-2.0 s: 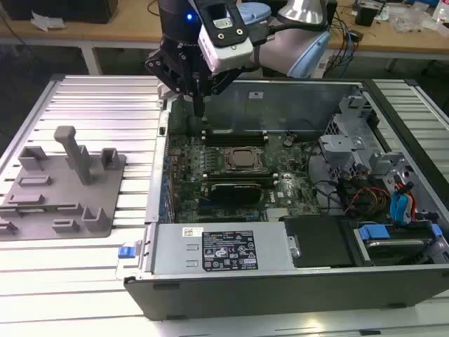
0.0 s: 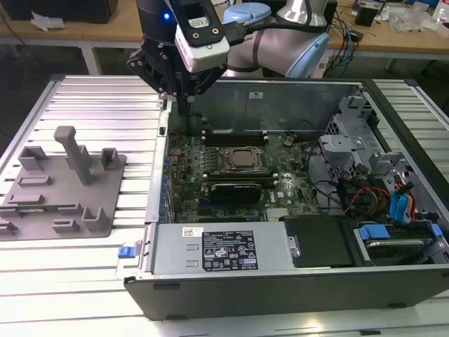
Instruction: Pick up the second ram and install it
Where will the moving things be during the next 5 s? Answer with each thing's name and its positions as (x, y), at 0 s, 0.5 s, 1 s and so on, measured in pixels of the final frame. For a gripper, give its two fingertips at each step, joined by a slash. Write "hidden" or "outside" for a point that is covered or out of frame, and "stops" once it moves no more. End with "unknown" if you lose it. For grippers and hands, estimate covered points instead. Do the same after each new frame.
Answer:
gripper: (179, 125)/(179, 125) (174, 125)/(174, 125) (166, 125)/(166, 125) (160, 125)/(160, 125) (150, 125)/(150, 125) (129, 125)/(129, 125) (115, 125)/(115, 125) (92, 125)/(92, 125) (71, 126)/(71, 126) (62, 126)/(62, 126) (48, 126)/(48, 126)

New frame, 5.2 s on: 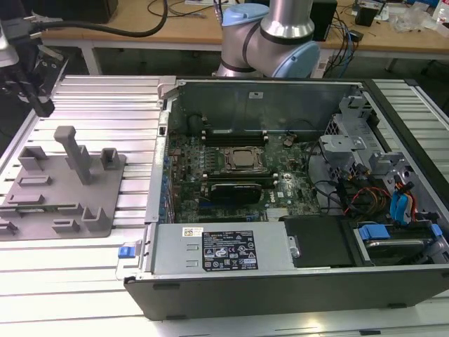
gripper: (41, 126)/(41, 126) (29, 126)/(29, 126) (11, 128)/(11, 128) (5, 133)/(5, 133) (2, 142)/(2, 142) (1, 151)/(1, 151) (2, 162)/(2, 162) (3, 169)/(3, 169) stops

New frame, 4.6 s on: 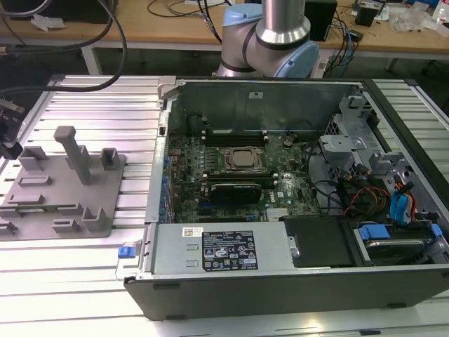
gripper: (3, 169)/(3, 169) (2, 169)/(2, 169) (1, 169)/(1, 169) (0, 169)/(0, 169) outside outside outside outside outside outside outside

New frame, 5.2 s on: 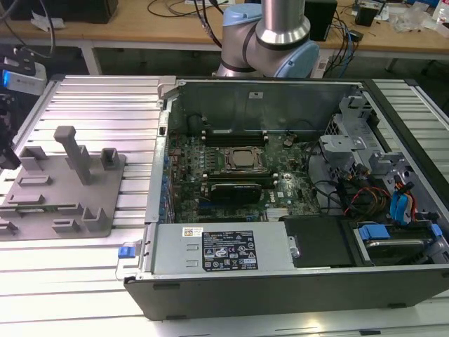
gripper: outside (4, 184)/(4, 184) (7, 189)/(7, 189) (9, 192)/(9, 192) (12, 195)/(12, 195) (15, 199)/(15, 199) (19, 204)/(19, 204) (17, 209)/(17, 209) (18, 212)/(18, 212) (18, 214)/(18, 214) (18, 216)/(18, 216)

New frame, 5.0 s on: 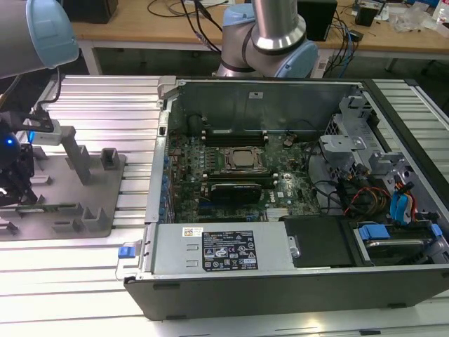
green RAM stick: (38, 209) (38, 209) (38, 209) (38, 209) (38, 208) (38, 207) (38, 207) (37, 206) (34, 199) (31, 193) (28, 186)
gripper: (18, 216)/(18, 216) (18, 217)/(18, 217) (19, 214)/(16, 220) (20, 217)/(17, 223) (20, 218)/(18, 224) (20, 218)/(18, 224) (19, 221)/(19, 221) (19, 221)/(19, 221) (15, 216)/(15, 216) (9, 209)/(9, 209) (1, 200)/(1, 200)

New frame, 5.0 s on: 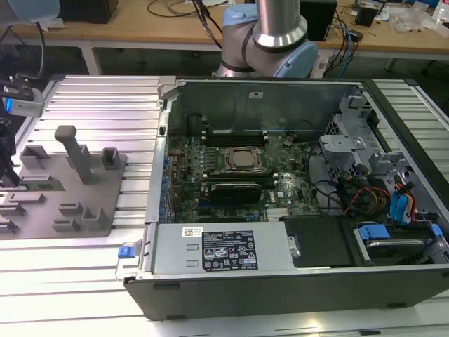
green RAM stick: (28, 186) (27, 182) (25, 176) (22, 168) (20, 158) (17, 147) (14, 135) (13, 130) (11, 125) (14, 125) (18, 125)
gripper: (1, 200)/(1, 200) outside outside outside outside outside outside outside outside outside outside

